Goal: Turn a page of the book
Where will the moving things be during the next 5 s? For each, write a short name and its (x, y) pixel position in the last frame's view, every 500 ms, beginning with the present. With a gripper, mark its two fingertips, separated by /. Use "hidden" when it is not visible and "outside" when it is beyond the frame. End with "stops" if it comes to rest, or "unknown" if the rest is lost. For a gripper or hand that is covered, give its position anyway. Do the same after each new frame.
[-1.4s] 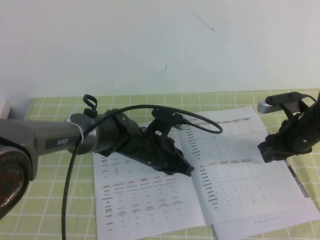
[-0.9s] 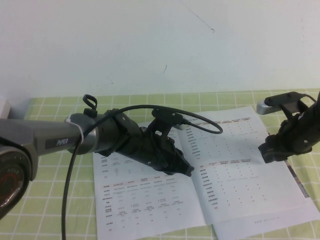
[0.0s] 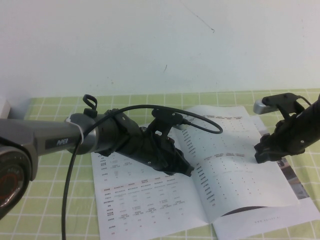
robot's right gripper: (257, 159)/(270, 156) (250, 160)/(263, 157) (244, 159)/(254, 157) (265, 147)/(268, 146) (277, 157)/(285, 154) (264, 159)/(279, 155) (258, 157)/(271, 154) (250, 156)/(262, 154) (249, 157)/(260, 155) (247, 150)/(258, 148) (246, 152)/(257, 149)

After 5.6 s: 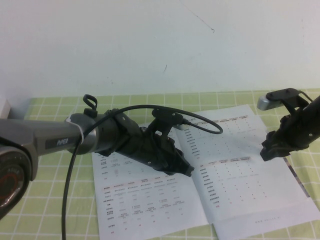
robot's right gripper: (262, 157)/(273, 153) (279, 160)/(285, 157) (289, 148)/(289, 148) (265, 151)/(278, 146) (261, 154)/(274, 150) (254, 155)/(265, 152) (252, 156)/(262, 153) (252, 159)/(261, 156) (250, 160)/(259, 157) (244, 161)/(251, 158) (285, 147)/(285, 147)

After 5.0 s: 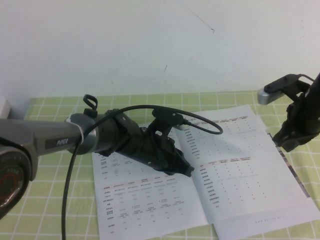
robot's right gripper: (285, 147)/(285, 147) (272, 156)/(275, 154) (270, 159)/(283, 154) (265, 160)/(278, 155) (255, 158)/(267, 154) (248, 157)/(259, 154) (241, 154)/(250, 152) (235, 152)/(243, 150) (235, 153)/(243, 151) (269, 164)/(272, 162) (269, 158)/(271, 158)

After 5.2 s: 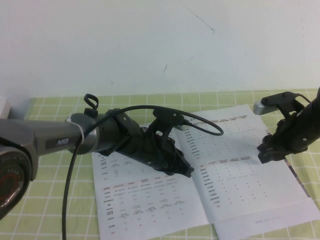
robot's right gripper: (263, 160)/(275, 155) (262, 154)/(277, 151) (254, 152)/(268, 150) (253, 155)/(264, 153) (257, 156)/(265, 155) (286, 155)/(287, 155) (285, 148)/(287, 148) (266, 156)/(280, 152) (261, 157)/(273, 154) (265, 160)/(274, 157) (242, 166)/(250, 161)

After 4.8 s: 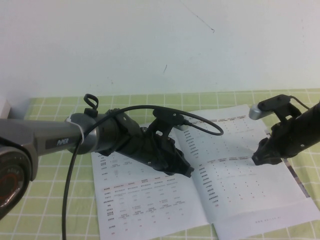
robot's left gripper: (192, 169)/(192, 169) (192, 169)/(192, 169) (192, 169)/(192, 169) (190, 159)/(190, 159) (211, 146)/(211, 146) (234, 186)/(234, 186) (216, 201)/(216, 201) (210, 210)/(210, 210) stops
robot's right gripper: (255, 163)/(263, 159) (233, 166)/(240, 162) (220, 166)/(227, 162) (213, 166)/(220, 163) (212, 166)/(218, 163) (212, 167)/(218, 163) (212, 167)/(218, 163) (212, 167)/(218, 163) (230, 146)/(232, 145) (264, 159)/(264, 159) (272, 168)/(272, 168)

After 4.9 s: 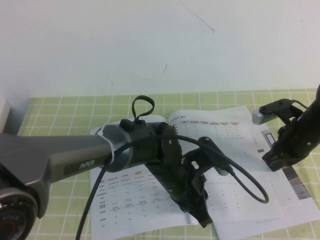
open white booklet: (182, 169) (181, 169) (181, 169) (180, 169) (180, 169) (180, 168) (181, 165) (181, 162) (182, 157) (183, 151) (184, 145)
robot's left gripper: (208, 210)/(208, 210) (208, 210)/(208, 210) (229, 194)/(229, 194) (232, 223)/(232, 223) (219, 229)/(219, 229) (211, 226)/(211, 226) (213, 221)/(213, 221) (217, 216)/(217, 217) (227, 206)/(227, 206) (234, 196)/(234, 196) (238, 187)/(238, 188)
robot's right gripper: (272, 167)/(272, 167) (270, 168)/(270, 168) (268, 170)/(268, 170) (267, 170)/(267, 170) stops

